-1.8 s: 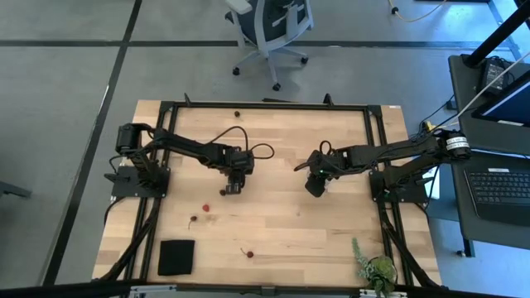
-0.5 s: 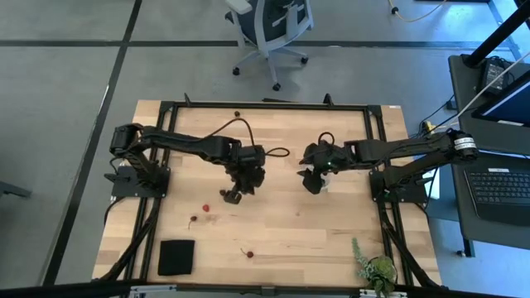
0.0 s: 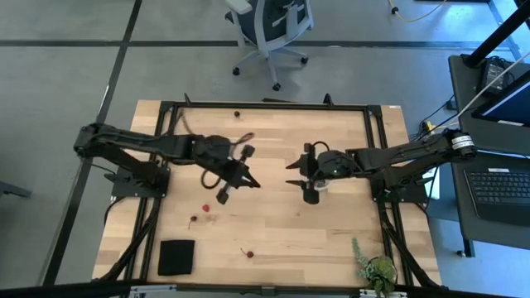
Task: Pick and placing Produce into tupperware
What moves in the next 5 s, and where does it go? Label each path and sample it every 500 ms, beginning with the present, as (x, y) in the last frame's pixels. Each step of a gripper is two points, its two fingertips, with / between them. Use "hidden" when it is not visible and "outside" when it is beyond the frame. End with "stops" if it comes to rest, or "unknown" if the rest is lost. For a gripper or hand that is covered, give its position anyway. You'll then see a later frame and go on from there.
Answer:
dark berry: (258, 185) (255, 177) (262, 178) (262, 178) (262, 178) (262, 178) (262, 178) (279, 176) hidden hidden hidden
robot's left gripper: (260, 185)/(260, 185) (258, 176)/(258, 176) (265, 177)/(265, 177) (265, 177)/(265, 177) (265, 177)/(265, 177) (265, 177)/(265, 177) (266, 174)/(265, 176) (264, 160)/(264, 169) (259, 163)/(259, 172) stops
robot's right gripper: (286, 181)/(286, 169) (278, 183)/(278, 170) (265, 182)/(266, 168) (259, 185)/(258, 171) (259, 183)/(258, 173) (259, 181)/(259, 176) (259, 181)/(259, 177) (275, 177)/(275, 174) (316, 176)/(317, 174) (315, 180)/(316, 178) (314, 182)/(317, 178)

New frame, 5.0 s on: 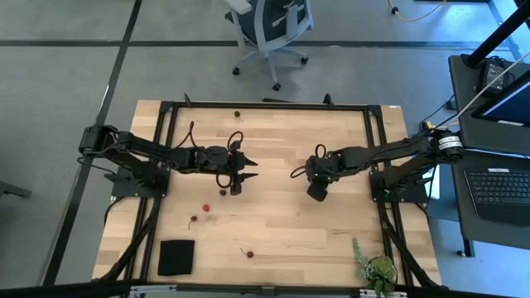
dark berry: (223, 192) (223, 192) (223, 192) hidden hidden hidden hidden hidden hidden (266, 164) (269, 165)
robot's left gripper: (258, 165)/(258, 174) (258, 165)/(258, 174) (254, 167)/(255, 176) (235, 180)/(234, 188) (226, 190)/(226, 198) (224, 185)/(224, 193) (224, 189)/(224, 196) (224, 191)/(223, 195) (242, 173)/(242, 179) (269, 160)/(270, 165) (270, 162)/(270, 167)
robot's right gripper: (314, 182)/(317, 178) (313, 184)/(317, 175) (312, 178)/(316, 168) (309, 175)/(313, 165) (305, 174)/(309, 164) (304, 174)/(308, 164) (304, 174)/(308, 164) (304, 174)/(308, 164) (293, 169)/(297, 159) (277, 167)/(280, 156) (268, 170)/(271, 159)

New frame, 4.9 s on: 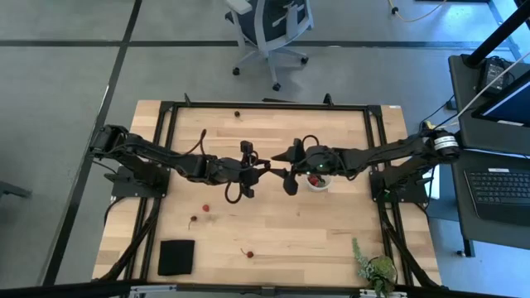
dark berry: (268, 165) (270, 164) (271, 164) (271, 164) (277, 164) (289, 163) hidden (315, 161) stops
robot's left gripper: (270, 162)/(270, 167) (273, 160)/(273, 165) (274, 161)/(274, 166) (273, 162)/(273, 167) (266, 160)/(266, 173) (254, 163)/(256, 176) (253, 163)/(255, 176) (253, 164)/(254, 177) (252, 164)/(254, 177) (253, 169)/(254, 182) (253, 169)/(253, 182)
robot's right gripper: (269, 170)/(272, 159) (266, 167)/(269, 157) (266, 165)/(268, 159) (267, 165)/(268, 159) (274, 163)/(274, 161) (288, 165)/(288, 165) (297, 164)/(297, 163) (315, 130)/(315, 129) (327, 136)/(332, 124) (321, 146)/(325, 130) (320, 159)/(323, 145)

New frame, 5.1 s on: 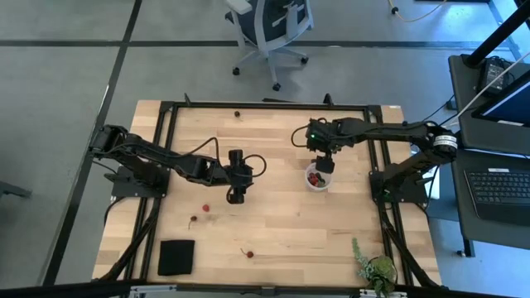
dark berry: (318, 175) (316, 182) (315, 190) stops
round plastic container: (318, 176) (316, 183) (315, 191) stops
robot's right gripper: (319, 160)/(322, 145) (316, 169)/(318, 154) (316, 174)/(317, 159) (317, 158)/(319, 143) (316, 162)/(317, 148) (314, 166)/(315, 152) (313, 166)/(314, 152) (314, 169)/(315, 155) (313, 168)/(315, 155) (314, 166)/(315, 158) (314, 164)/(315, 159)

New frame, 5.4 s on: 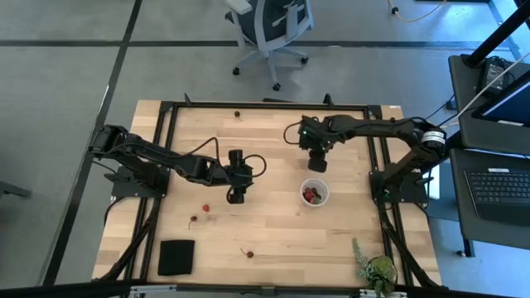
robot's left gripper: (253, 169)/(253, 182) (253, 169)/(253, 182) (252, 169)/(252, 182) (252, 169)/(252, 182) (252, 169)/(252, 182) (251, 189)/(248, 203) (241, 223)/(235, 237) (246, 243)/(242, 254) (249, 247)/(246, 258) (248, 249)/(247, 252) (249, 248)/(249, 249)
robot's right gripper: (312, 157)/(313, 152) (316, 175)/(317, 170) (313, 191)/(314, 186) (313, 192)/(314, 187) (312, 194)/(314, 186) (298, 191)/(298, 178) (288, 189)/(288, 176) stops

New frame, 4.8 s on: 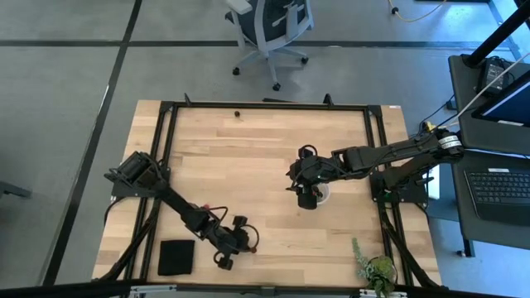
red cherry with stem: (253, 250) (253, 244) (258, 215) (266, 182) (271, 175) (271, 175) (271, 175) hidden hidden hidden hidden
robot's left gripper: (249, 249)/(249, 249) (250, 247)/(250, 247) (256, 216)/(256, 216) (264, 174)/(264, 174) (268, 175)/(268, 175) (268, 173)/(268, 173) (268, 175)/(268, 175) (260, 175)/(260, 182) (250, 175)/(250, 184) stops
robot's right gripper: (287, 189)/(287, 176) (287, 189)/(287, 176) (281, 188)/(281, 175) (274, 186)/(272, 171) (268, 181)/(267, 167) (268, 177)/(268, 171) (268, 176)/(268, 173) (287, 177)/(287, 175) (316, 190)/(317, 188) (314, 198)/(315, 196) (313, 199)/(313, 195)

